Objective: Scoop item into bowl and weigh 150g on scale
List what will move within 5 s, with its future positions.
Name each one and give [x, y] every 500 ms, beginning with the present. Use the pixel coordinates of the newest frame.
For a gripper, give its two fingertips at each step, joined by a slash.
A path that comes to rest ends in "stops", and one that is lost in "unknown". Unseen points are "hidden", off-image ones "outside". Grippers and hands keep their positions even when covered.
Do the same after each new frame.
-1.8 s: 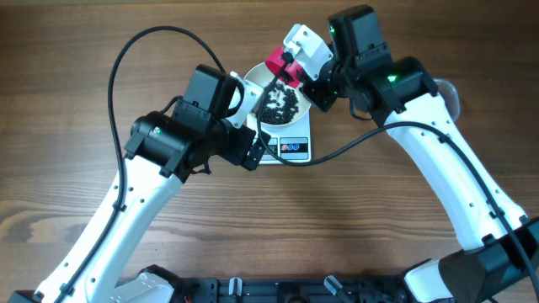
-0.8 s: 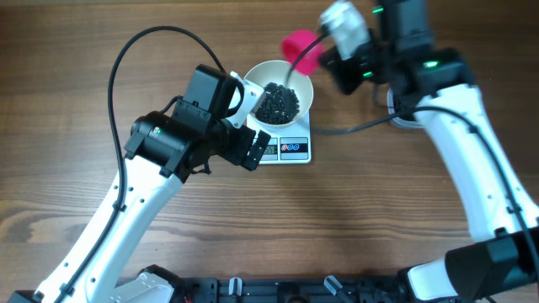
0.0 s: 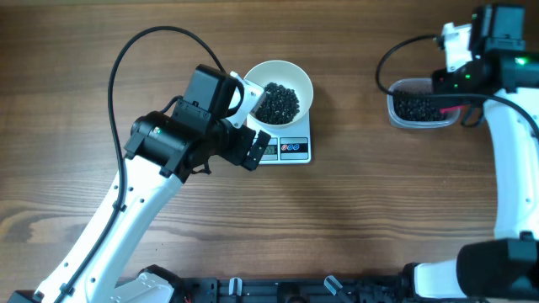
pink plastic scoop: [451, 99] [446, 104] [432, 107] [421, 108] [418, 107] [416, 104] [415, 103] [414, 103] [414, 103] [414, 103] [418, 103]
robot's right gripper: [449, 89]/[450, 89] [442, 100]/[443, 99] [427, 101]/[428, 101] [403, 105]/[404, 104] [399, 107]/[399, 107] [408, 108]/[409, 108] [418, 106]/[418, 106] [417, 109]/[417, 109] [420, 107]/[420, 107] [432, 108]/[432, 108] [433, 110]/[433, 110]

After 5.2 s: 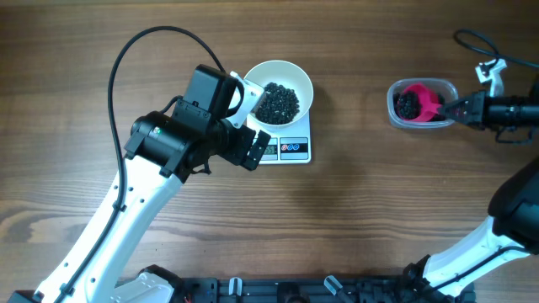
pink plastic scoop: [420, 103] [436, 97] [389, 72] [311, 63] [291, 61] [288, 69] [285, 78] [284, 75] [284, 74] [283, 76] [290, 72]
robot's right gripper: [441, 110]/[442, 110] [462, 105]/[463, 106] [418, 82]/[418, 82] [335, 60]/[335, 60] [317, 65]/[317, 65] [310, 76]/[310, 76] [300, 75]/[300, 74] [294, 79]/[294, 78] stops

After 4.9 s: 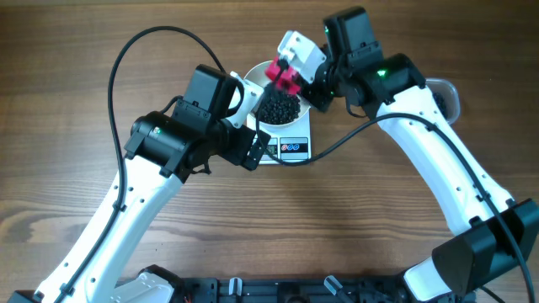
pink plastic scoop: [284, 77] [313, 52] [355, 54] [419, 97] hidden hidden hidden hidden [414, 110] [427, 109] [427, 109]
robot's right gripper: [296, 80]/[297, 79] [294, 74]/[295, 74] [410, 56]/[411, 56] [435, 87]/[436, 87] [429, 86]/[430, 86] [424, 90]/[425, 89] [425, 94]/[425, 94] [396, 106]/[397, 105] [394, 106]/[395, 106] [436, 98]/[437, 98] [424, 97]/[425, 97]

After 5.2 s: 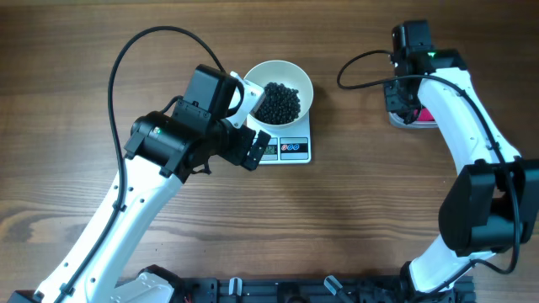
pink plastic scoop: [420, 109] [416, 107] [414, 105] [413, 103] [413, 103] [414, 103] [415, 103] [416, 103] [420, 102] [423, 99] [420, 85]
robot's right gripper: [408, 101]/[409, 101] [393, 106]/[394, 106] [406, 97]/[407, 98] [406, 102]/[407, 102] [415, 103]/[416, 103] [422, 103]/[422, 103] [426, 104]/[427, 104] [430, 103]/[430, 103] [440, 103]/[440, 103] [445, 100]/[446, 100] [450, 90]/[450, 91]

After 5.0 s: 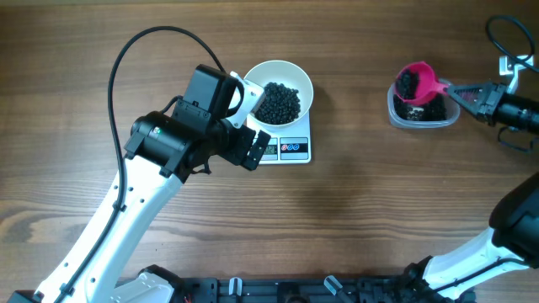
pink plastic scoop: [420, 84] [334, 58] [288, 51] [281, 61] [279, 66] [276, 68] [276, 71] [280, 77] [285, 74] [290, 68] [291, 77]
robot's right gripper: [448, 89]/[448, 89] [358, 50]/[358, 50] [315, 53]/[315, 52] [312, 61]/[312, 61] [295, 69]/[295, 68] [293, 67]/[293, 67] [288, 75]/[289, 74] [292, 81]/[293, 80] [310, 60]/[310, 60] [308, 62]/[309, 61] [303, 72]/[304, 72]

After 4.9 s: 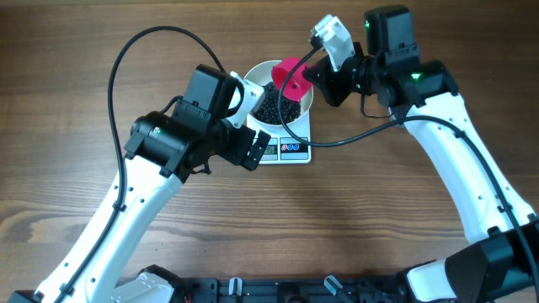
pink plastic scoop: [293, 78] [282, 71] [316, 79] [376, 94] [424, 106] [419, 104] [414, 103] [413, 102] [417, 99] [387, 70] [314, 59]
robot's right gripper: [306, 73]/[307, 73] [293, 71]/[294, 70] [329, 44]/[329, 44] [433, 82]/[434, 81] [415, 88]/[416, 88] [392, 93]/[392, 92] [411, 90]/[412, 91] [422, 96]/[422, 96] [439, 99]/[440, 100] [436, 76]/[436, 76] [314, 54]/[314, 54]

